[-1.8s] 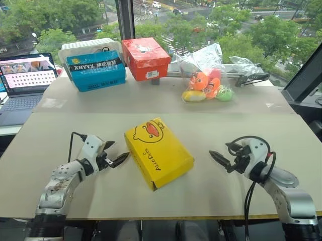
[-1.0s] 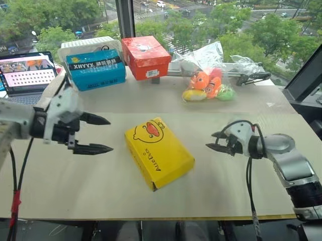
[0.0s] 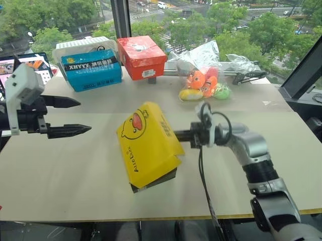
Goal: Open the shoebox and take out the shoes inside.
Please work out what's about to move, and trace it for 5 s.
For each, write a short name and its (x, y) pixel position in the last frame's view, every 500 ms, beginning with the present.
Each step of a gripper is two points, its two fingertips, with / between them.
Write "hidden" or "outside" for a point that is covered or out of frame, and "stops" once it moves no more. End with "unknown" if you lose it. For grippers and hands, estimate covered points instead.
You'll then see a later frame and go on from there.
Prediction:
yellow shoebox: (149, 147) (137, 154) (125, 162) (120, 165) (120, 165) (121, 165) (120, 165) (118, 164) (116, 164) stops
left gripper: (81, 104)/(92, 128) (85, 115)/(94, 141) (90, 127)/(96, 155) (94, 138)/(98, 166) (99, 148)/(101, 175) (101, 151)/(103, 178) (100, 151)/(103, 178) (98, 146)/(102, 172) (98, 139)/(101, 165) (99, 135)/(103, 161) (100, 136)/(104, 161)
right gripper: (169, 132)/(169, 136) (156, 126)/(153, 134) (143, 120)/(138, 133) (137, 129)/(131, 143) (137, 143)/(132, 157) (141, 145)/(136, 159) (142, 149)/(139, 158) (140, 139)/(139, 146) (149, 119)/(146, 130) (144, 113)/(137, 127) (142, 121)/(135, 135)

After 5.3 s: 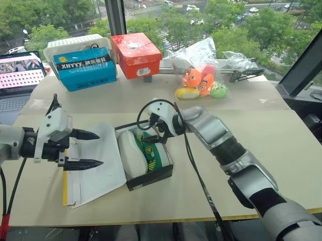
yellow shoebox: (115, 164) (128, 178) (124, 162) (140, 130) (141, 129) (154, 136) (154, 140) (155, 140) (158, 139) (161, 139) (167, 133)
green shoe: (153, 150) (163, 155) (153, 136) (155, 124) (156, 100) (203, 101) (243, 122) (259, 141) (261, 143) (262, 144) (255, 141)
green shoe: (133, 155) (145, 163) (137, 147) (147, 132) (150, 129) (164, 133) (164, 136) (165, 136) (169, 135) (174, 132) (182, 133)
left gripper: (100, 138)/(104, 163) (101, 139)/(105, 164) (100, 136)/(104, 161) (102, 133)/(105, 158) (102, 132)/(106, 158) (106, 130)/(108, 156) (110, 131)/(110, 157) (113, 130)/(112, 156) (116, 121)/(115, 147) (115, 113)/(117, 138) (114, 114)/(116, 139)
right gripper: (146, 127)/(142, 140) (147, 138)/(147, 142) (139, 116)/(140, 120) (143, 107)/(143, 110) (152, 75)/(151, 78) (203, 76)/(202, 80) (242, 101)/(243, 105) (239, 109)/(236, 120) (209, 99)/(201, 114) (192, 117)/(191, 120) (210, 135)/(210, 138)

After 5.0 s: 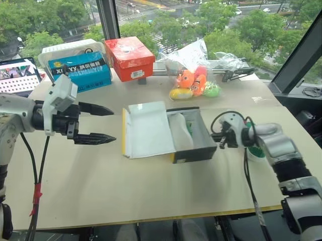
yellow shoebox: (167, 133) (153, 133) (145, 131) (139, 131) (137, 131) (135, 131) (128, 143) (122, 153) (122, 156) stops
green shoe: (182, 133) (168, 134) (161, 134) (155, 134) (152, 135) (150, 136) (143, 145) (136, 143) (147, 109) (215, 127) (224, 132)
left gripper: (114, 114)/(116, 139) (113, 114)/(115, 138) (112, 113)/(114, 138) (111, 113)/(113, 138) (108, 115)/(111, 141) (102, 117)/(108, 144) (103, 117)/(109, 144) (104, 117)/(110, 144) (108, 114)/(113, 140) (117, 113)/(120, 139) (117, 106)/(123, 131)
right gripper: (210, 135)/(210, 138) (186, 127)/(188, 136) (166, 117)/(170, 132) (150, 111)/(156, 131) (147, 125)/(157, 141) (141, 137)/(152, 147) (132, 142)/(138, 150) (124, 134)/(125, 140) (139, 88)/(140, 91) (211, 103)/(211, 106) (221, 92)/(217, 102)

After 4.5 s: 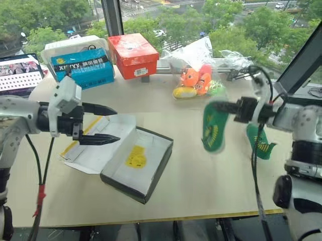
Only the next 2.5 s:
yellow shoebox: (121, 157) (122, 157) (123, 156) (124, 156) (126, 157) (129, 160)
green shoe: (215, 127) (224, 132) (233, 138) (236, 141) (236, 141) (233, 142)
left gripper: (117, 113)/(120, 139) (117, 106)/(123, 131) (117, 99)/(126, 123) (103, 88)/(123, 103) (79, 135)/(104, 138) (81, 159)/(107, 158)
right gripper: (211, 103)/(211, 106) (221, 92)/(217, 102) (231, 81)/(223, 98) (233, 88)/(218, 104) (236, 148)/(213, 153) (238, 163)/(215, 163)

